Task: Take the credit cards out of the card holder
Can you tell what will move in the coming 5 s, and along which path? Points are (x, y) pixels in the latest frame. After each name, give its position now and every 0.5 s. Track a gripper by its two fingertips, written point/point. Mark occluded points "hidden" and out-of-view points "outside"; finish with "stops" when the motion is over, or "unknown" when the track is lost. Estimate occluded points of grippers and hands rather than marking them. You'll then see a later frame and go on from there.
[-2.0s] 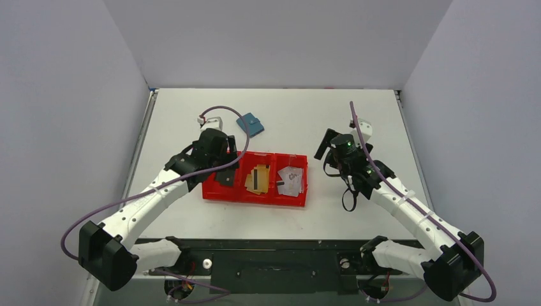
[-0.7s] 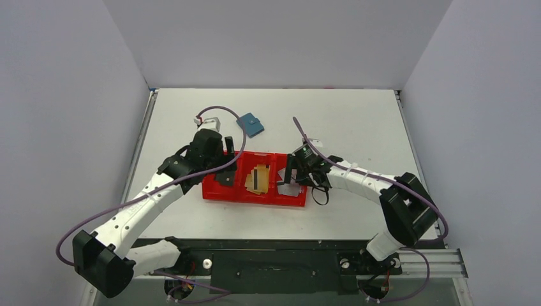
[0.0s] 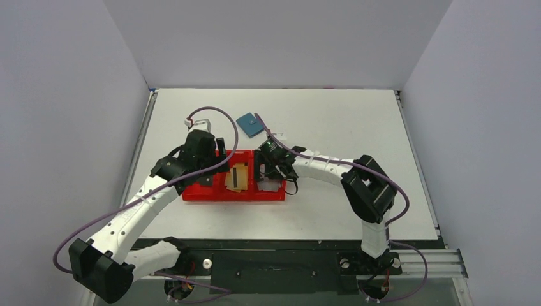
red three-compartment bin: (234, 176) (208, 176) (185, 176) (178, 176) (173, 176) stops
robot's left gripper: (206, 166)/(225, 163) (195, 156)/(215, 150) (189, 154)/(209, 147) (187, 153)/(207, 146) (187, 153)/(206, 146) (186, 157)/(205, 150) (191, 157)/(210, 150) (216, 131)/(230, 122) (232, 119)/(241, 111) (238, 110)/(245, 100) (252, 116)/(258, 106)
robot's right gripper: (257, 176)/(279, 176) (228, 170)/(251, 171) (199, 175)/(221, 175) (202, 161)/(224, 163) (230, 125)/(253, 124) (239, 131)/(260, 124) (242, 122)/(262, 117) (260, 112)/(281, 113) (272, 124)/(292, 128) (272, 128)/(292, 133) (278, 125)/(297, 132)

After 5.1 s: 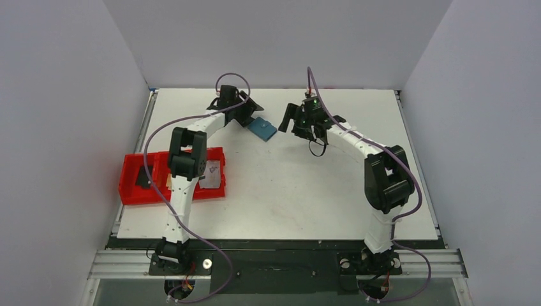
blue card holder: (262, 129) (277, 141) (284, 156) (281, 174) (275, 190) stops
robot's left gripper: (256, 118)/(262, 109) (275, 129)/(283, 122) (278, 145)/(287, 138) (279, 164)/(288, 157) (272, 174)/(284, 168) (243, 164)/(258, 159) (224, 186)/(241, 181) (224, 195)/(240, 189) (227, 194)/(243, 188) (237, 197)/(250, 193) (249, 191)/(258, 187)
robot's right gripper: (280, 128)/(298, 134) (288, 129)/(302, 135) (289, 145)/(299, 150) (283, 169)/(291, 173) (278, 185)/(287, 188) (284, 186)/(292, 186) (277, 191)/(283, 189) (274, 188)/(280, 186) (275, 189)/(277, 188) (275, 191)/(275, 191) (274, 187)/(280, 186)

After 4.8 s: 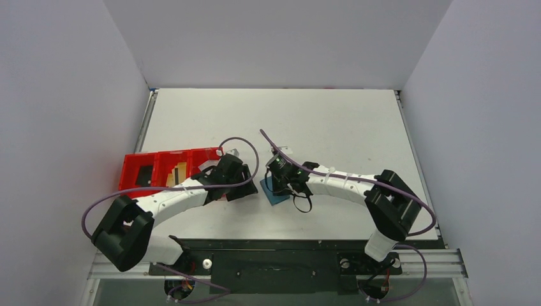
robot's left gripper: (245, 194)/(256, 191) (249, 190)/(258, 187) (249, 191)/(258, 187) (257, 188)/(265, 185) (261, 187)/(268, 184) stops

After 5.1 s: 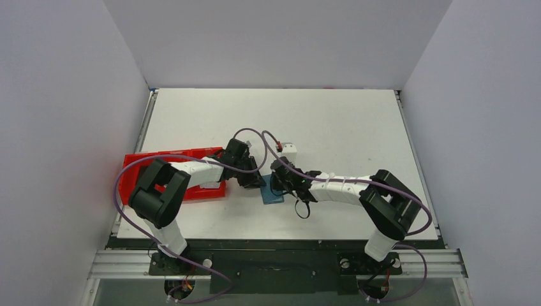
blue card holder: (271, 189) (270, 192) (268, 194) (266, 194) (265, 194) (272, 193) (276, 192) (280, 193) (280, 193) (283, 193) (277, 193)
robot's left gripper: (263, 186)/(265, 185) (264, 186)/(266, 185) (256, 189)/(260, 188) (257, 189)/(258, 189) (257, 189)/(258, 189) (255, 191)/(260, 190) (255, 191)/(261, 189) (255, 186)/(260, 185) (258, 192)/(260, 192) (266, 194)/(268, 194) (272, 192)/(274, 192)
robot's right gripper: (273, 180)/(273, 180) (283, 173)/(283, 173) (288, 165)/(288, 165) (268, 189)/(276, 188) (274, 188)/(278, 188) (282, 184)/(282, 184) (284, 179)/(284, 179) (281, 175)/(281, 175) (294, 174)/(294, 174) (308, 193)/(308, 193) (299, 188)/(299, 188)

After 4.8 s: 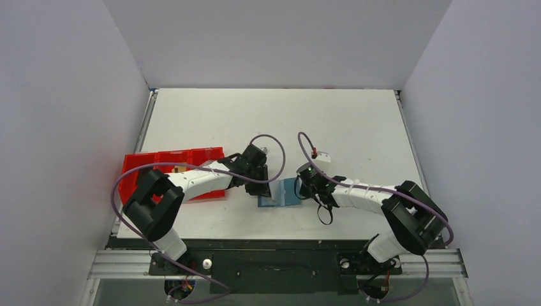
robot's left gripper: (268, 195)/(270, 194) (277, 190)/(278, 190) (284, 192)/(286, 192) (284, 192)/(286, 191) (279, 186)/(281, 186) (263, 188)/(265, 187) (261, 190)/(263, 190) (262, 191)/(263, 190) stops
robot's right gripper: (303, 189)/(303, 189) (296, 184)/(301, 185) (298, 173)/(304, 175) (289, 182)/(289, 182) (287, 185)/(287, 185) (282, 188)/(283, 188) (278, 191)/(279, 192) (275, 191)/(276, 191) (275, 191)/(276, 191) stops

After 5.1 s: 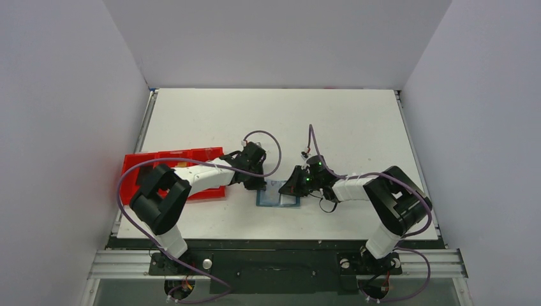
silver credit card: (272, 193) (271, 192) (271, 192) (273, 192) (275, 192) (276, 192) (278, 191) (284, 190) (290, 189) (290, 181) (284, 173)
robot's left gripper: (265, 188)/(265, 188) (264, 188)/(264, 188) (264, 188)/(264, 188) (264, 188)/(264, 188) (264, 189)/(264, 189) (264, 189)/(264, 189) (264, 189)/(264, 189) (266, 189)/(266, 189) (266, 189)/(266, 189) (263, 190)/(264, 190) (256, 171)/(262, 169)
robot's right gripper: (279, 191)/(279, 191) (277, 191)/(277, 191) (276, 191)/(276, 191) (279, 190)/(279, 190) (284, 191)/(284, 191) (282, 191)/(284, 192) (281, 190)/(281, 190) (288, 189)/(288, 189) (294, 188)/(294, 188) (294, 183)/(294, 183) (289, 171)/(289, 171)

